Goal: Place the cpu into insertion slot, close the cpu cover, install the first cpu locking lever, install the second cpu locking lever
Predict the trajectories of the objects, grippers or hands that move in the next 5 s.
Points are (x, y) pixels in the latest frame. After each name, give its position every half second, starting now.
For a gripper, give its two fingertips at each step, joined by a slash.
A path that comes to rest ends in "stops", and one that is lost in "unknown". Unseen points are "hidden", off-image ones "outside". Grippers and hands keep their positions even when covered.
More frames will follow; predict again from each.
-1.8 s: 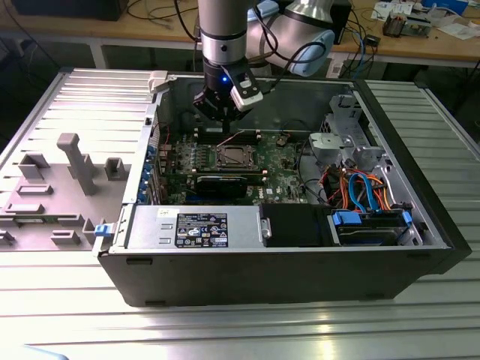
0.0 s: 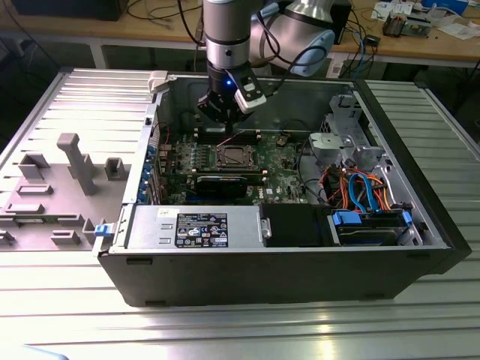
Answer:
gripper: (229, 133)/(229, 133) (231, 134)/(230, 134) (232, 134)/(232, 134) (234, 135)/(234, 135) (237, 136)/(236, 136) (238, 137)/(238, 137) (239, 138)/(239, 138) (240, 140)/(240, 140) stops

